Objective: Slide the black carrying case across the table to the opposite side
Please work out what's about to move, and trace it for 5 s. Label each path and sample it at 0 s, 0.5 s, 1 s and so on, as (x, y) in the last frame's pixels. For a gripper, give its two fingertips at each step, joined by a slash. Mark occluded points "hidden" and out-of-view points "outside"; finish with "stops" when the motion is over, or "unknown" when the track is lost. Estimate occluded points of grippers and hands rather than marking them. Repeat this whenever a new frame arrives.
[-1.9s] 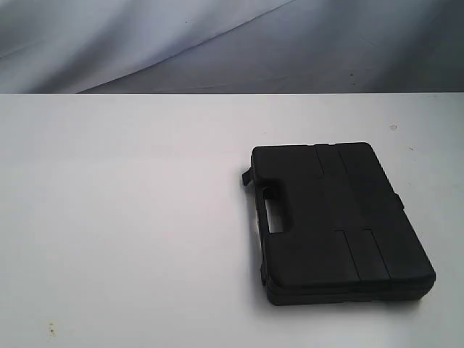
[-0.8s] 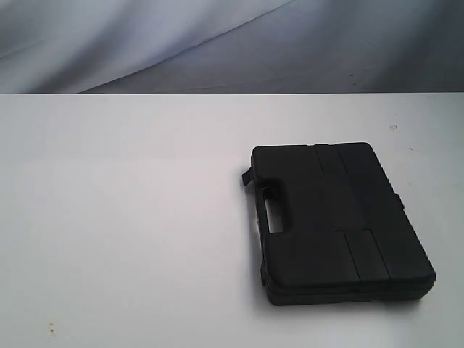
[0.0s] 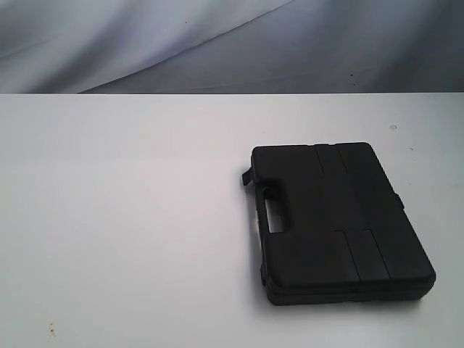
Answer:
robot's right gripper: outside outside outside outside (459, 41)/(459, 41) (377, 149)/(377, 149) (293, 158)/(293, 158) (262, 185)/(262, 185) (251, 183)/(270, 184) (246, 212)/(267, 212) (247, 206)/(268, 206)

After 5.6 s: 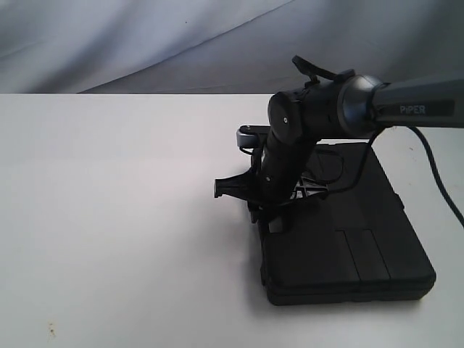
black carrying case: (337, 220) (320, 219) (277, 208) (254, 200) (248, 195) stops
robot's right gripper: (252, 221)/(264, 221) (243, 220)/(254, 220) (200, 210)/(211, 210) (171, 204)/(182, 205) (177, 192)/(187, 193) (173, 183)/(191, 184) (178, 159)/(197, 159) (175, 67)/(181, 64) (212, 35)/(216, 33) outside outside

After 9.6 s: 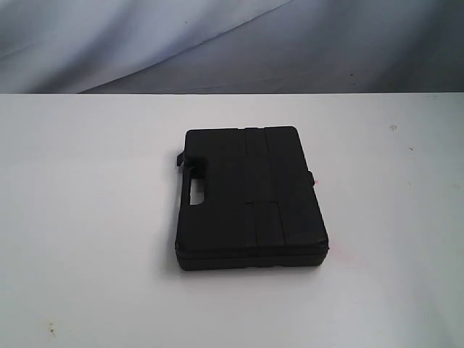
robot's left gripper: outside outside outside outside outside outside (126, 145)/(126, 145) (179, 151)/(198, 151) (185, 184)/(210, 183) (188, 188)/(211, 186) (192, 197)/(214, 196)

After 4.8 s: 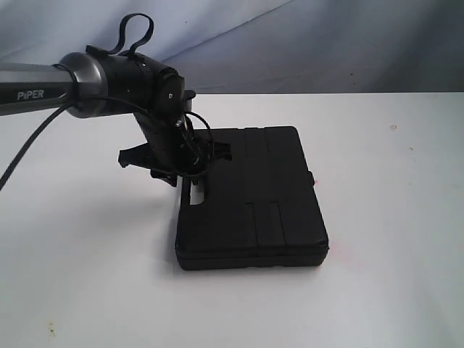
black carrying case: (249, 194) (248, 194) (240, 195) (211, 193) (170, 189) (132, 190) (110, 191) (102, 191) stops
robot's left gripper: (193, 191)/(215, 189) (191, 202)/(213, 202) (196, 202)/(207, 202) (165, 196)/(174, 197) (126, 193)/(136, 193) (86, 195)/(96, 195) (69, 195)/(79, 195) (55, 195)/(66, 196) (56, 196)/(67, 196) (51, 183)/(71, 183) (9, 62)/(11, 62)

